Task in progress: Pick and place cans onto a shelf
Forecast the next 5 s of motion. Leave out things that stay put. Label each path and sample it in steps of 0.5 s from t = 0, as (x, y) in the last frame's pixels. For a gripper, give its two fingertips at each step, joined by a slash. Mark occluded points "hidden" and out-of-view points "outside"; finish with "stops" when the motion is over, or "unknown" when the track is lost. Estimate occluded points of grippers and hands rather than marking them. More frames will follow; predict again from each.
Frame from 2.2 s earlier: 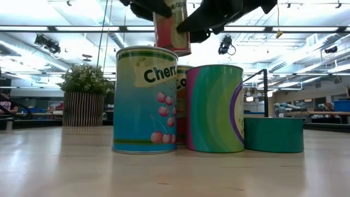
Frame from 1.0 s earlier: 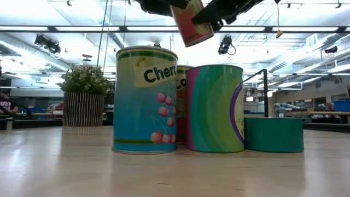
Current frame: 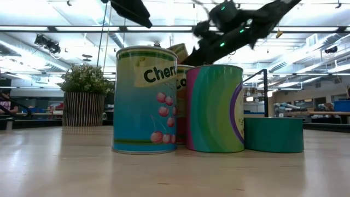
robot's left gripper: (151, 27)/(150, 18) (144, 33)/(141, 25) (143, 35)/(141, 27) (143, 35)/(141, 25) (143, 35)/(141, 26) (143, 35)/(141, 26) (144, 34)/(141, 27) (141, 39)/(142, 33) (140, 46)/(146, 40) (139, 46)/(144, 40) (117, 52)/(110, 29)
robot's right gripper: (177, 67)/(180, 69) (169, 93)/(173, 93) (173, 97)/(176, 98) (178, 104)/(182, 105) (193, 104)/(196, 100) (188, 96)/(194, 91) (181, 90)/(187, 85) (189, 102)/(194, 97) (180, 94)/(186, 88) (184, 93)/(189, 86) (188, 56)/(185, 62)

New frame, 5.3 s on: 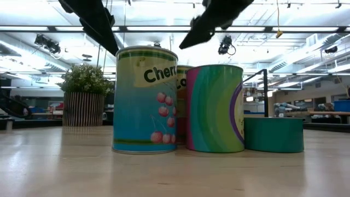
blue cherries can: (145, 100) (145, 100) (145, 100) (145, 100) (145, 100) (143, 100) (135, 79) (150, 55) (165, 56) hidden hidden
robot's left gripper: (118, 55)/(113, 40) (114, 63)/(106, 47) (107, 82)/(85, 68) (101, 88)/(75, 72) (59, 66)/(1, 41) (64, 60)/(11, 32) (61, 28)/outside (64, 21)/outside (115, 18)/(96, 3) (140, 41)/(128, 34) (121, 24)/(113, 10)
robot's right gripper: (189, 35)/(179, 47) (183, 40)/(173, 52) (183, 15)/(172, 35) (157, 7)/(147, 28) (142, 57)/(129, 60) (155, 67)/(139, 71) (146, 46)/(134, 56) outside/(147, 1) (167, 44)/(168, 49) (175, 74)/(178, 75) (171, 79)/(174, 79)

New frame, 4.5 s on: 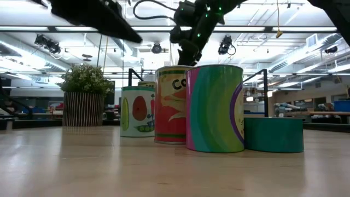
robot's left gripper: (140, 41)/(128, 34) (121, 24)/(113, 10) (124, 31)/(121, 17) (124, 33)/(121, 18) (124, 33)/(121, 18) (122, 38)/(120, 24) (122, 39)/(120, 24) (122, 39)/(120, 25) (122, 41)/(120, 27) (123, 38)/(122, 22) (123, 38)/(122, 23)
robot's right gripper: (175, 74)/(178, 75) (171, 79)/(174, 79) (169, 80)/(172, 80) (168, 80)/(171, 80) (167, 80)/(172, 79) (182, 74)/(184, 71) (181, 94)/(187, 88) (181, 93)/(187, 88) (178, 71)/(181, 78) (163, 58)/(165, 67) (156, 59)/(156, 70)

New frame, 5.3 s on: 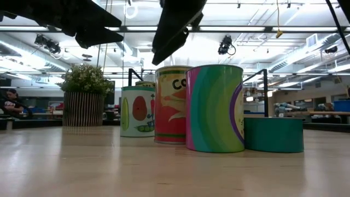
red and yellow corn can: (178, 105) (185, 106) (186, 107) (192, 95) (194, 92) (195, 90) hidden hidden hidden hidden hidden
robot's right gripper: (157, 50)/(155, 65) (172, 75)/(167, 81) (183, 89)/(180, 92) (189, 82)/(187, 83) (193, 76)/(195, 76) (187, 74)/(190, 75) (191, 85)/(194, 85) (191, 89)/(195, 90) (186, 81)/(193, 83) (209, 83)/(215, 80) (205, 101)/(211, 99)

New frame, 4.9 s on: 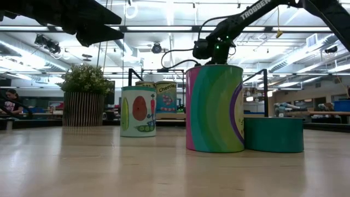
white vegetable can: (138, 112) (138, 112) (138, 112) (138, 112) (138, 112) (139, 112) (156, 112) (194, 112) (201, 112) hidden hidden
robot's left gripper: (124, 35)/(121, 20) (124, 36)/(121, 21) (124, 35)/(121, 19) (123, 37)/(120, 22) (120, 44)/(114, 29) (102, 101)/(98, 97) (136, 109)/(141, 107) (169, 110)/(179, 110) (177, 107)/(186, 104) (182, 100)/(193, 94) (183, 101)/(192, 97)
robot's right gripper: (207, 101)/(213, 99) (197, 99)/(202, 97) (194, 75)/(199, 74) (172, 45)/(176, 48) (156, 28)/(160, 39) (163, 57)/(165, 64) (188, 70)/(186, 74) (215, 86)/(209, 87) (238, 94)/(227, 94) (213, 102)/(206, 105) (212, 102)/(207, 104)

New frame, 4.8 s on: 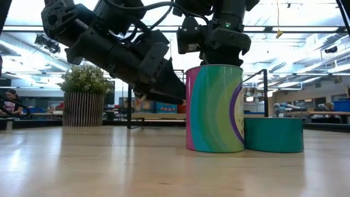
white vegetable can: hidden hidden hidden (191, 91) (188, 98) stops
robot's left gripper: (183, 103)/(193, 98) (177, 88)/(185, 82) (166, 101)/(170, 99) (166, 101)/(170, 98) (166, 101)/(170, 97) (166, 101)/(170, 98) (163, 103)/(167, 100) (163, 103)/(167, 100) (128, 130)/(108, 124) (123, 108)/(104, 90) (168, 101)/(176, 90)
robot's right gripper: (209, 102)/(205, 105) (202, 82)/(199, 82) (191, 81)/(191, 79) (186, 83)/(187, 83) (186, 91)/(189, 90) (185, 85)/(188, 85) (206, 86)/(207, 82) (202, 94)/(204, 89) (214, 66)/(214, 72) (224, 29)/(207, 45) (251, 31)/(219, 47)

